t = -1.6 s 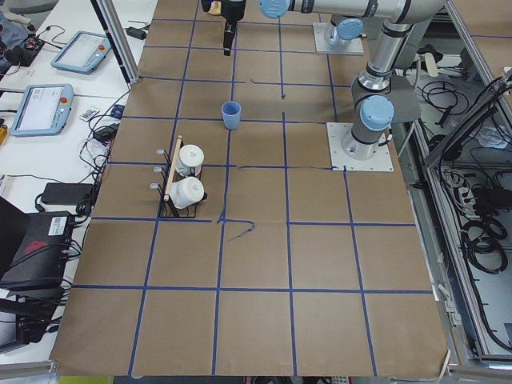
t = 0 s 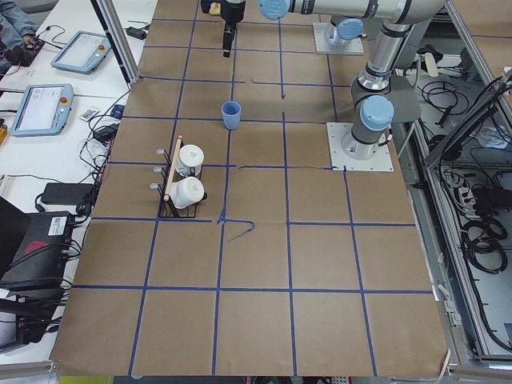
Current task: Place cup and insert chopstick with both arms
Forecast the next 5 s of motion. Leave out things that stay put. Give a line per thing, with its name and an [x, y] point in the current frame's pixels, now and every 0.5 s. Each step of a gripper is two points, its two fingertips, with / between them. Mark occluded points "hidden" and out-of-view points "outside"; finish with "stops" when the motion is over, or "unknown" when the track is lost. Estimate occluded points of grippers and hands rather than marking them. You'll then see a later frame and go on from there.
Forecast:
light blue cup: [231, 115] [231, 115] [231, 115] [231, 115] [231, 115] [231, 115] [231, 109] [232, 99] [232, 88] [231, 82] [229, 77]
right gripper: [226, 58]/[226, 54] [228, 59]/[228, 56] [229, 61]/[229, 58] [230, 73]/[230, 69] [231, 95]/[231, 91] [232, 117]/[232, 111] [233, 117]/[233, 112] [233, 105]/[233, 100] [234, 93]/[234, 89] [234, 86]/[234, 82] [234, 81]/[233, 77]

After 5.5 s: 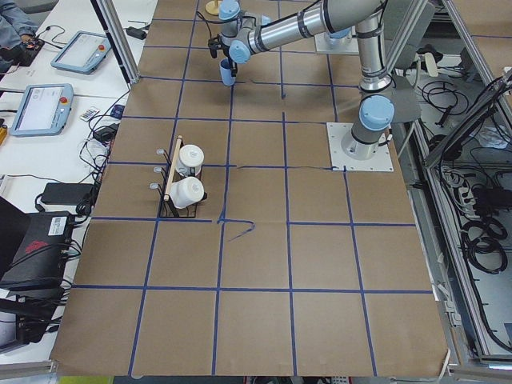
pink chopstick: hidden hidden hidden hidden hidden hidden hidden [223, 22] [219, 37] [222, 48] [226, 57]
right gripper: [234, 76]/[233, 72] [235, 72]/[234, 68] [236, 68]/[235, 65] stops
left gripper: outside outside outside outside outside outside outside [217, 7]/[219, 7] [213, 22]/[216, 22] [211, 25]/[215, 25] [208, 25]/[215, 25]

